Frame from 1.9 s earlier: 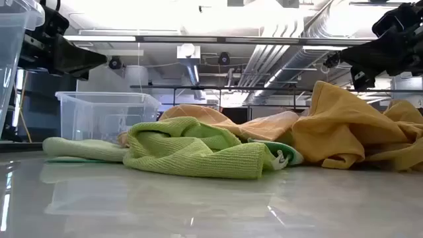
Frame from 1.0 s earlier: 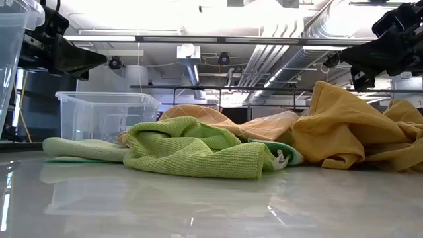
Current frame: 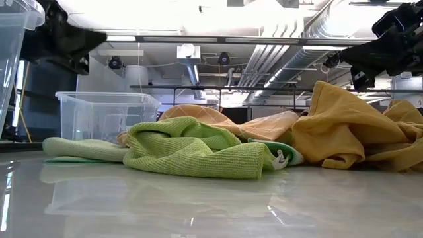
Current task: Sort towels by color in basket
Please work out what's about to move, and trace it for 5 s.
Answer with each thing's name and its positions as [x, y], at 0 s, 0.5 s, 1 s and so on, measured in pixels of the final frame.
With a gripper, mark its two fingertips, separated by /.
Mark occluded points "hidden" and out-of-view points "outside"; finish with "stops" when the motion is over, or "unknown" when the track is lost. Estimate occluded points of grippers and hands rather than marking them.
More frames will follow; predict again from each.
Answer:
peach patterned towel: [215, 126] [215, 126] [215, 126] [215, 126] [213, 128] [199, 88] [155, 17] [127, 20] [128, 49] [132, 51] [130, 69]
robot's left gripper: [107, 36]/[107, 36] [122, 23]/[121, 22] [184, 53]/[185, 46] [215, 96]/[213, 96] [204, 135]/[204, 138] [205, 44]/[205, 44] outside outside outside [142, 10]/[142, 10] [144, 17]/[144, 17]

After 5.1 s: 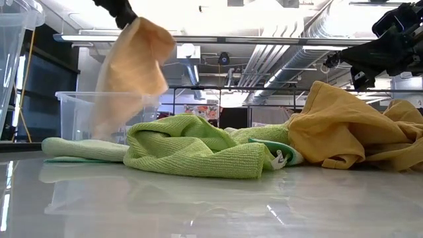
peach patterned towel: [130, 73] [118, 94] [112, 105] [110, 110] [109, 117] [107, 121] [107, 122] [108, 125] stops
robot's left gripper: [143, 25]/[143, 25] [125, 45]/[125, 45] [121, 74]/[122, 74] [109, 64]/[112, 65] [116, 98]/[116, 98] [116, 89]/[116, 89] [97, 98]/[97, 98] [121, 101]/[121, 101] [168, 44]/[168, 44] [183, 44]/[183, 44] [183, 115]/[176, 120]

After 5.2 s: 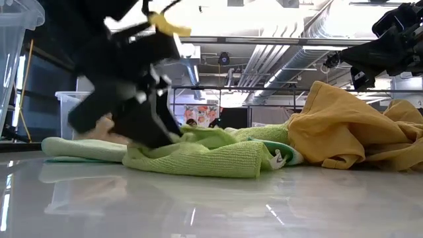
lime green ribbed towel: [199, 153] [192, 87] [184, 3] hidden hidden hidden hidden hidden hidden hidden hidden
clear plastic bin: [10, 66] [5, 3] [5, 3] [5, 3] [5, 3] [9, 39] [11, 66] stops
robot's left gripper: [182, 143]/[176, 155] outside outside outside outside outside outside outside [210, 72]/[216, 70] [198, 134]/[208, 137] [201, 151]/[202, 151]

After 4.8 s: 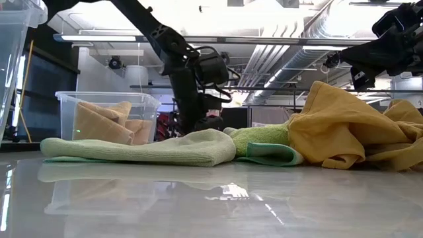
folded yellow towel: hidden hidden [145, 34] [126, 68] [113, 95] [116, 103] [118, 106] stops
robot's left gripper: [195, 147]/[202, 152] [209, 110]/[210, 110] [173, 12]/[173, 12] [130, 51]/[130, 51] [124, 78]/[127, 80] [114, 86]/[117, 86] [114, 100]/[114, 100] [143, 46]/[143, 46] [162, 18]/[162, 18] [172, 66]/[171, 65] [206, 118]/[202, 118]

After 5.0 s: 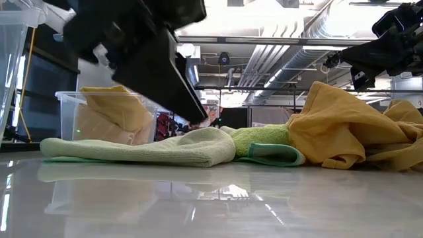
pale green towel: [142, 149] [142, 149] [141, 149] [169, 116] hidden hidden [5, 30] [5, 28] [5, 25] [5, 23] hidden
robot's left gripper: [206, 118]/[202, 118] [213, 131]/[212, 140] [167, 158]/[176, 165] [182, 149]/[182, 150] outside outside outside outside outside outside outside

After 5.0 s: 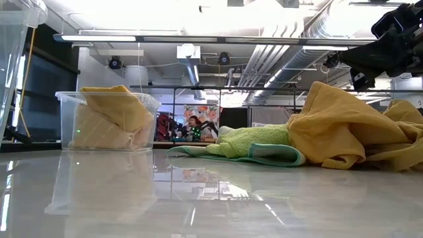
clear plastic bin: [11, 66] [11, 66] [11, 66] [11, 66] [11, 66] [11, 66] [11, 66] [13, 69] [7, 53] stops
robot's left gripper: outside outside outside outside outside outside outside outside outside outside [202, 20]/[202, 20]

